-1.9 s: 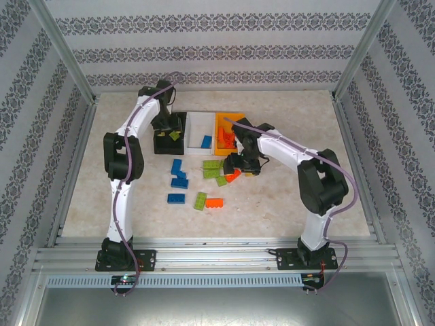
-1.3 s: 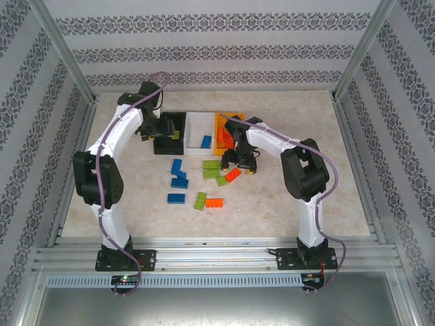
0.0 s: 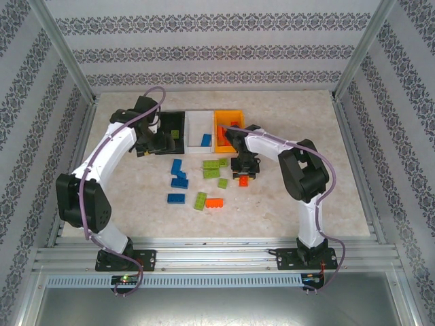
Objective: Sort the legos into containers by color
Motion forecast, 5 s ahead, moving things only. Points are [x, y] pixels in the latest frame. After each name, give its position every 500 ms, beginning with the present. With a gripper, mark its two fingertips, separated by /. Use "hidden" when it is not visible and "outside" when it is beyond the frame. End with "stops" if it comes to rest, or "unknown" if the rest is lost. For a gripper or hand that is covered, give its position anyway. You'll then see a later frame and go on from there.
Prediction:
orange brick: [243, 179] [242, 144] [239, 137] stops
long blue brick: [176, 166] [176, 166] hidden [176, 166] [176, 166] [176, 166] [175, 167] [174, 158] [186, 136] [192, 135] [194, 138]
robot's left gripper: [151, 153]/[169, 149] [165, 167]/[184, 166] [166, 179]/[187, 178] [164, 169]/[184, 167] [169, 166]/[185, 166] [171, 165]/[184, 166] [172, 170]/[180, 171] [171, 159]/[177, 159] [183, 133]/[190, 133] [191, 135]/[197, 134] [192, 135]/[203, 134]
robot's right gripper: [240, 179]/[248, 179] [242, 143]/[250, 144] [229, 127]/[237, 129] [227, 128]/[240, 131] [238, 134]/[252, 138] [241, 139]/[255, 144] [241, 140]/[255, 144] [242, 147]/[256, 152] [257, 142]/[275, 154] [260, 150]/[276, 164] [259, 152]/[275, 167]

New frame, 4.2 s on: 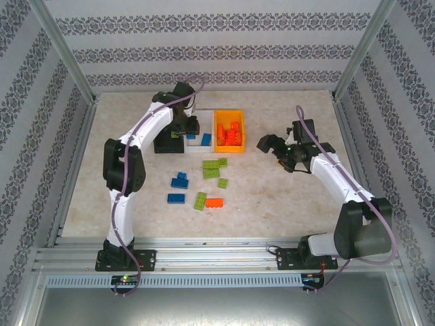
small blue brick: [181, 175] [181, 175] [181, 175] [181, 175] hidden hidden [185, 174] [189, 157] hidden hidden [200, 128]
robot's left gripper: [188, 134]/[194, 134] [192, 135]/[200, 134] [190, 136]/[203, 136] [170, 168]/[187, 168] [173, 178]/[188, 180] [178, 172]/[191, 176] [181, 173]/[188, 175] [184, 157]/[192, 158] [194, 122]/[201, 122] [187, 124]/[198, 124] [185, 126]/[197, 126]
robot's right gripper: [260, 147]/[276, 161] [260, 151]/[276, 166] [257, 153]/[273, 168] [238, 162]/[256, 174] [225, 159]/[244, 169] [227, 160]/[246, 170] [228, 160]/[247, 170] [229, 159]/[248, 170] [246, 167]/[264, 178] [254, 175]/[273, 186] [252, 176]/[272, 187]

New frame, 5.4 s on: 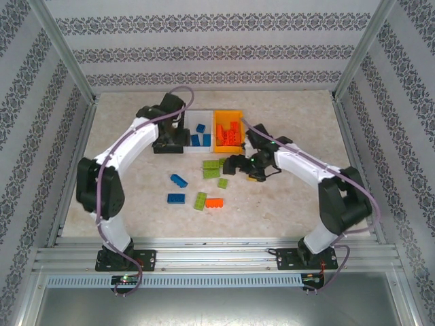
orange brick: [214, 202] [214, 202] [215, 203] [219, 202] [238, 168] [245, 142] [239, 136] [233, 129] [230, 126] stops
robot's left gripper: [167, 142]/[184, 142] [157, 163]/[175, 162] [160, 162]/[178, 161] [159, 161]/[178, 159] [161, 159]/[179, 157] [156, 164]/[179, 161] [152, 172]/[177, 169] [154, 170]/[178, 167] [161, 178]/[184, 177] [173, 186]/[188, 180] [180, 182]/[185, 179]
robot's right gripper: [226, 174]/[247, 179] [204, 200]/[223, 193] [208, 213]/[220, 202] [218, 206]/[221, 203] [236, 164]/[240, 164] [234, 127]/[238, 130] [224, 112]/[233, 120] [235, 120]/[246, 128] [241, 154]/[253, 161] stops

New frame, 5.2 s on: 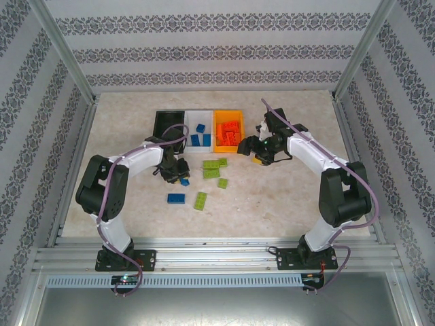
long blue brick: [181, 179] [191, 145] [198, 127] [199, 130] stops
long blue brick: [176, 198] [176, 198] [176, 198] [176, 198] [176, 198] [176, 198] [176, 198] [176, 198] [176, 198] [180, 160] [191, 125]
robot's left gripper: [181, 180]/[185, 178] [187, 143]/[191, 141] [196, 128]/[199, 127] [193, 128]/[201, 126] [183, 133]/[195, 131] [166, 184]/[189, 184] [165, 194]/[189, 195] [166, 197]/[187, 197] [168, 201]/[183, 200] [176, 166]/[191, 164] [186, 121]/[199, 118]
robot's right gripper: [239, 154]/[252, 160] [241, 158]/[253, 164] [244, 175]/[257, 181] [248, 180]/[262, 186] [243, 178]/[257, 185] [222, 171]/[237, 176] [220, 173]/[236, 177] [221, 174]/[237, 178] [222, 175]/[238, 179] [222, 176]/[239, 180] [232, 177]/[248, 182]

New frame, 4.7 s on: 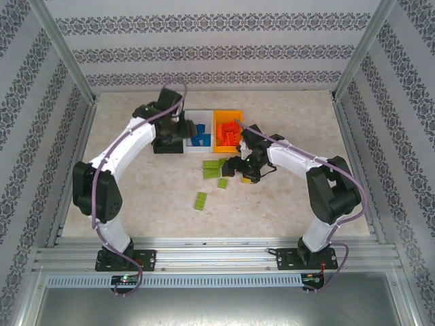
long blue brick: [183, 135] [197, 119] [196, 118] [203, 126] stops
long green brick: [200, 201] [200, 201] [200, 201] [200, 201] [200, 201] [200, 201] [200, 201] [200, 201] [188, 183] [175, 156] [166, 133]
robot's left gripper: [177, 138]/[191, 135] [189, 121]/[203, 118] [189, 120]/[202, 117] [188, 121]/[204, 118] [188, 122]/[204, 119] [179, 145]/[197, 144] [192, 190]/[209, 194] [194, 200]/[208, 204] [193, 197]/[200, 199] [159, 132]/[166, 131] [162, 133]/[170, 132]
robot's right gripper: [225, 177]/[241, 181] [235, 177]/[252, 182] [241, 181]/[258, 187] [241, 181]/[259, 188] [241, 181]/[259, 188] [232, 179]/[250, 185] stops

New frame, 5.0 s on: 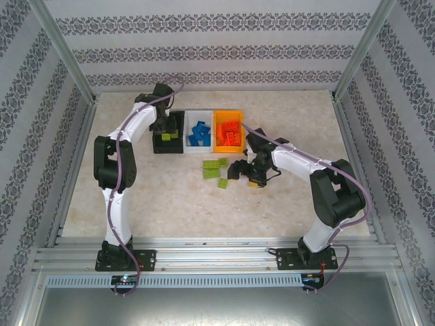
small green brick: [222, 183] [222, 183] [222, 183] [222, 183] [222, 183] [223, 183] [210, 168] [175, 130] [173, 138] [171, 143] [171, 143]
robot's left gripper: [162, 132]/[170, 132] [160, 130]/[171, 129] [150, 152]/[162, 150] [152, 165]/[164, 164] [158, 168]/[169, 165] [158, 168]/[170, 165] [152, 168]/[166, 165] [139, 165]/[157, 162] [133, 163]/[152, 160] [136, 165]/[154, 162] [152, 167]/[169, 163]
robot's right gripper: [231, 180]/[249, 185] [228, 180]/[246, 185] [220, 178]/[237, 181] [216, 184]/[230, 186] [218, 181]/[230, 183] [220, 184]/[227, 185] [214, 168]/[220, 169] [173, 127]/[179, 130] [170, 124]/[178, 131] [177, 124]/[187, 131] [207, 158]/[223, 161]

